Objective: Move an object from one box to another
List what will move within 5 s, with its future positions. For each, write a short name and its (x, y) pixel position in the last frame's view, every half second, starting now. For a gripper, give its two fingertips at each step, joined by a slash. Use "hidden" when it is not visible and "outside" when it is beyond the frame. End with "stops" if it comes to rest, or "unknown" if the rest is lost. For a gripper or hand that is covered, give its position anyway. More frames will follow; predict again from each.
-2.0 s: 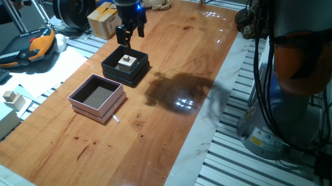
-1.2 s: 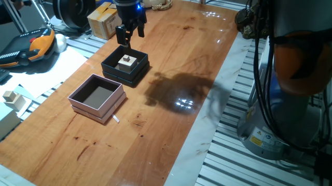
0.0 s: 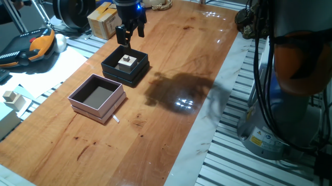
gripper: (128, 49)/(141, 36) (132, 48)/(139, 39) (134, 46)/(137, 43) (135, 45)/(135, 45) (136, 45)/(136, 45) (134, 46)/(134, 46) (133, 44)/(133, 44) (130, 43)/(130, 43) (128, 43)/(128, 43) (128, 43)/(128, 43) (127, 46)/(127, 46)

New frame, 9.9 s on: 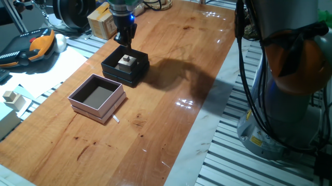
gripper: (128, 49)/(128, 49) (128, 49)/(128, 49) (128, 49)/(128, 49) (127, 49)/(127, 49) (125, 50)/(125, 50) (123, 51)/(124, 49) (121, 53)/(126, 47) (124, 56)/(127, 52) (123, 59)/(128, 52) stops

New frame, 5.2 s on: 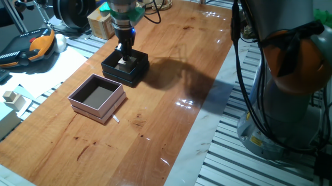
small wooden cube: (127, 58) (126, 58) (126, 58) (123, 61) (120, 63) (117, 65) (115, 67) (113, 68) (108, 78) (102, 91) (104, 96)
gripper: (124, 59)/(128, 55) (126, 58)/(128, 55) (124, 58)/(127, 56) (120, 61)/(123, 58) (117, 64)/(121, 61) (116, 65)/(119, 62) (116, 65)/(119, 62) (113, 67)/(117, 64) (106, 77)/(110, 74) (100, 91)/(104, 88) (102, 95)/(106, 92)

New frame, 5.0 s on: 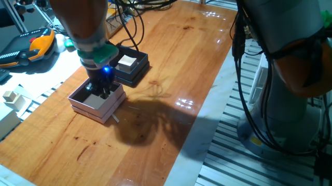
gripper: (102, 95)/(106, 92) (105, 100)/(109, 96) (105, 100)/(109, 97) (105, 101)/(109, 98) (107, 104)/(110, 101) (106, 104)/(109, 101) (105, 105)/(110, 101) (104, 102)/(109, 98) (103, 93)/(107, 90) (105, 75)/(105, 75) (110, 62)/(110, 62)

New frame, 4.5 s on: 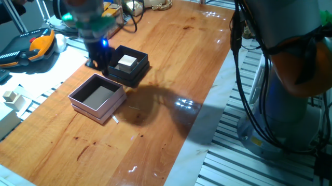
gripper: (105, 73)/(105, 73) (111, 61)/(111, 61) (117, 60)/(117, 60) (122, 60)/(122, 60) (123, 58)/(123, 58) (124, 58)/(124, 58) (124, 58)/(124, 58) (124, 58)/(124, 58) (126, 56)/(126, 56) (126, 56)/(126, 56) (124, 57)/(127, 53)

